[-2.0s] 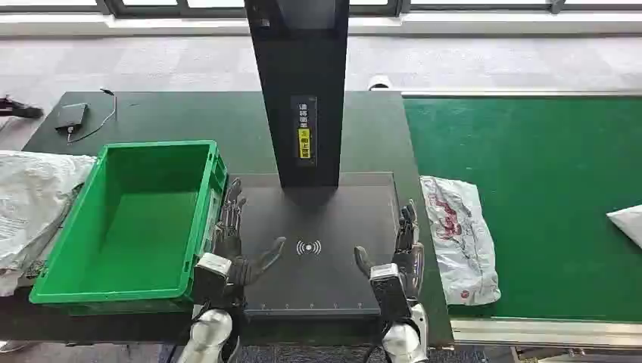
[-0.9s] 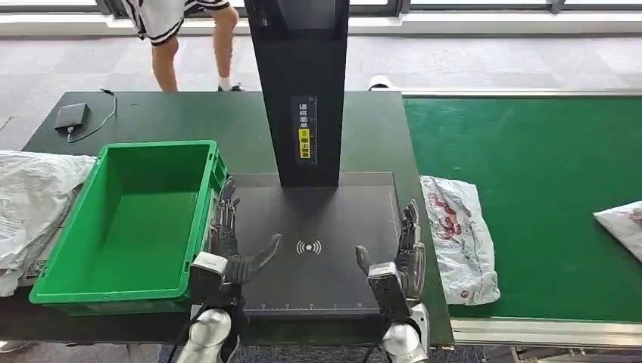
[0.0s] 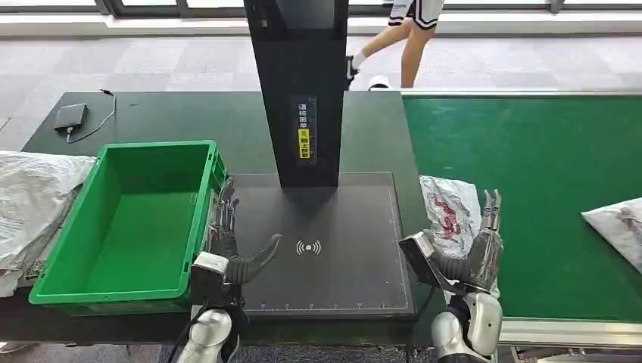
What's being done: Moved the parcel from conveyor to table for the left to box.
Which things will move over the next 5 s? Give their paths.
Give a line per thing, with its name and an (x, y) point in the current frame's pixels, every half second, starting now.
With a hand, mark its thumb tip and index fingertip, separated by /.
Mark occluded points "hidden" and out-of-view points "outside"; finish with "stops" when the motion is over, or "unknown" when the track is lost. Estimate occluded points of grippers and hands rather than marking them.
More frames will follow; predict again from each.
white parcel with bold red logo: (460, 240) (460, 240) (460, 240) (460, 240) (460, 240) (459, 240) (461, 239) (463, 242) (486, 207) (499, 172) (450, 177)
white parcel with faded red print: (640, 253) (640, 254) (640, 255) (635, 256) (629, 257) (623, 257) (617, 259) (612, 260) (606, 260) (601, 261) (595, 261)
right robot hand: (425, 233)/(497, 191) (458, 224)/(542, 196) (468, 246)/(540, 234) (470, 256)/(536, 253) (470, 259)/(532, 259) (469, 261)/(516, 260) (475, 263)/(503, 265) (477, 265)/(503, 267) (513, 240)/(546, 239) (540, 213)/(578, 210) (496, 213)/(530, 205)

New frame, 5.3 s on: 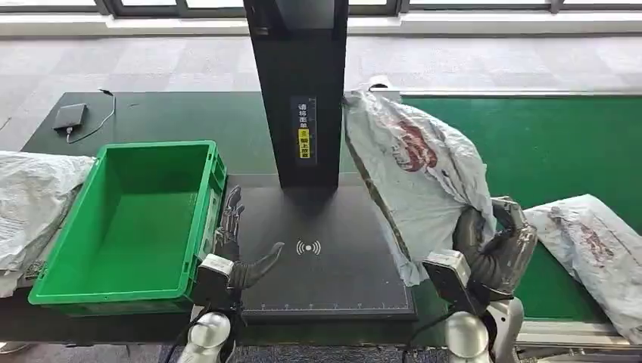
white parcel with bold red logo: (421, 180) (343, 216) (325, 223) (307, 232) (295, 237) (293, 237) (291, 237) (294, 237) (300, 238) (303, 240) (307, 240)
white parcel with faded red print: (592, 262) (586, 262) (581, 263) (576, 263) (571, 264) (566, 264) (561, 265) (557, 265) (553, 266) (549, 266) (542, 265)
right robot hand: (469, 213)/(501, 203) (408, 220)/(431, 206) (382, 226)/(404, 210) (355, 241)/(372, 223) (336, 253)/(350, 234) (330, 259)/(346, 234) (329, 263)/(348, 227) (334, 261)/(360, 216) (373, 244)/(422, 196) (454, 227)/(526, 195) (532, 238)/(618, 208)

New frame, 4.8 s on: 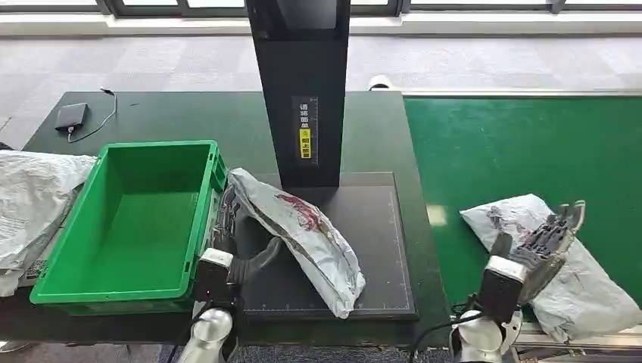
white parcel with bold red logo: (304, 240) (309, 239) (312, 239) (315, 239) (361, 258) (363, 294) (352, 294) (344, 284) (278, 212) (228, 193) (181, 181)
white parcel with faded red print: (546, 266) (536, 264) (526, 262) (517, 260) (508, 260) (501, 260) (496, 261) (491, 261) (488, 262) stops
left robot hand: (278, 240)/(231, 187) (283, 241)/(237, 186) (288, 242)/(243, 185) (293, 243)/(250, 185) (338, 246)/(328, 199) (340, 247)/(337, 229) (337, 246)/(334, 227) (328, 238)/(321, 217) (247, 173)/(239, 153) (190, 158)/(179, 140) (136, 146)/(120, 129)
right robot hand: (504, 235)/(581, 203) (541, 236)/(624, 215) (555, 233)/(633, 225) (570, 231)/(640, 236) (559, 229)/(640, 228) (557, 228)/(640, 226) stops

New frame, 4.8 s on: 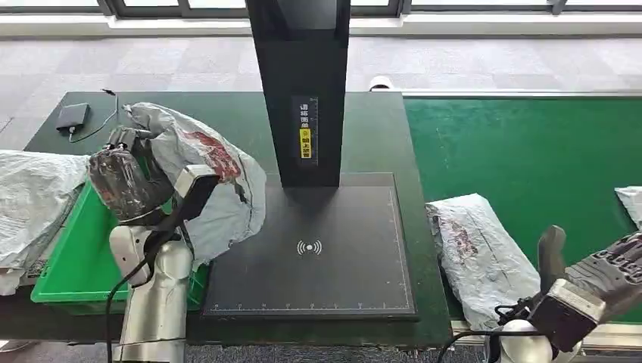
white parcel with bold red logo: (199, 183) (154, 179) (126, 195) (102, 216) (78, 237) (73, 242) stops
white parcel with faded red print: (483, 262) (481, 263) (479, 263) (477, 263) (476, 264) (475, 264) (475, 264) stops
flat white parcel with red print: (640, 250) (640, 250) (640, 250) (640, 250) (640, 250) (640, 250) (639, 250) (633, 250) (627, 250) (621, 251) (615, 252)
left robot hand: (156, 148)/(142, 131) (105, 142)/(86, 125) (77, 158)/(55, 143) (53, 179)/(30, 166) (30, 201)/(5, 189) (21, 190)/(0, 177) (111, 157)/(31, 131) (189, 195)/(119, 128) (215, 214)/(156, 136) (230, 225)/(176, 144) (236, 228)/(185, 146)
right robot hand: (554, 228)/(640, 226) (554, 228)/(640, 226) (549, 227)/(640, 223) (543, 226)/(640, 220) (538, 225)/(640, 216) (535, 225)/(640, 216) (503, 225)/(600, 209) (469, 233)/(537, 224) (455, 236)/(514, 235) (446, 238)/(502, 244) (443, 232)/(486, 247)

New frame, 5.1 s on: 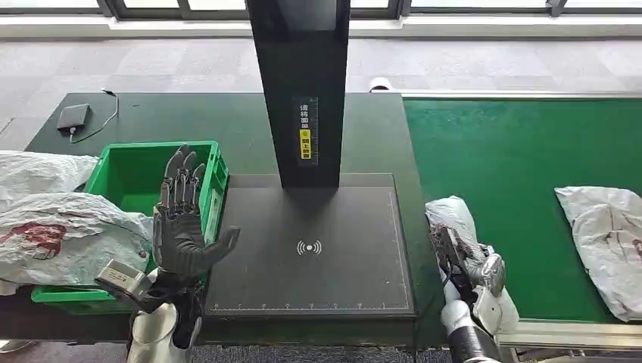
white parcel with faded red print: (469, 263) (467, 264) (482, 221) (490, 205) (405, 222) (358, 233) (329, 238) (328, 238) (335, 244) stops
flat white parcel with red print: (614, 252) (609, 252) (605, 252) (598, 251) (592, 251) (586, 251) (580, 251) (575, 251) (570, 251) (563, 251) (557, 251)
left robot hand: (237, 229)/(186, 146) (239, 232)/(189, 148) (240, 233)/(192, 152) (244, 234)/(197, 153) (248, 232)/(202, 153) (258, 226)/(213, 146) (267, 222)/(222, 141) (269, 221)/(225, 141) (272, 221)/(227, 141) (292, 227)/(264, 163) (312, 234)/(302, 185)
right robot hand: (442, 231)/(483, 248) (441, 230)/(480, 246) (496, 233)/(534, 222) (521, 228)/(565, 216) (432, 226)/(460, 208) (374, 225)/(395, 203) (349, 223)/(365, 204) (347, 222)/(365, 204) (368, 208)/(402, 173) (444, 237)/(483, 168) (521, 267)/(563, 162)

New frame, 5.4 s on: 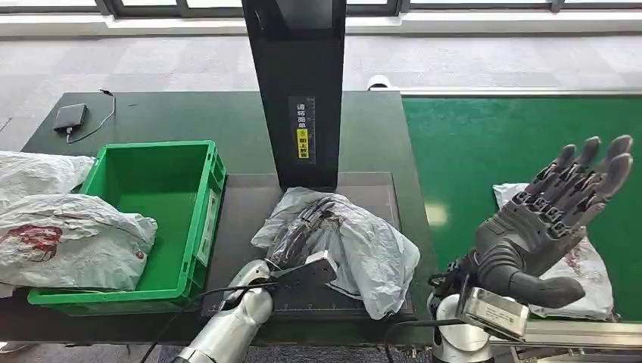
white parcel with faded red print: (341, 246) (341, 248) (327, 246) (266, 191) (195, 143) (111, 153) (103, 172) (104, 190) (115, 201) (121, 208) (127, 215)
flat white parcel with red print: (552, 251) (546, 251) (539, 251) (533, 251) (526, 251) (519, 250) (512, 250) (506, 250) (500, 250) (492, 249) (485, 249)
left robot hand: (328, 240)/(332, 203) (327, 239)/(333, 215) (312, 229)/(303, 214) (244, 175)/(232, 162) (149, 133)/(122, 120) (73, 142)/(49, 133) (70, 165)/(46, 157) (77, 178)/(33, 162) (95, 175)/(18, 148) (110, 170)/(24, 146) (125, 165)/(30, 144)
right robot hand: (582, 291)/(628, 157) (597, 300)/(640, 161) (576, 304)/(634, 157) (572, 301)/(630, 158) (577, 301)/(634, 160) (578, 305)/(635, 161) (567, 299)/(619, 160) (557, 292)/(604, 159) (555, 287)/(600, 159) (562, 285)/(609, 161) (570, 284)/(618, 164)

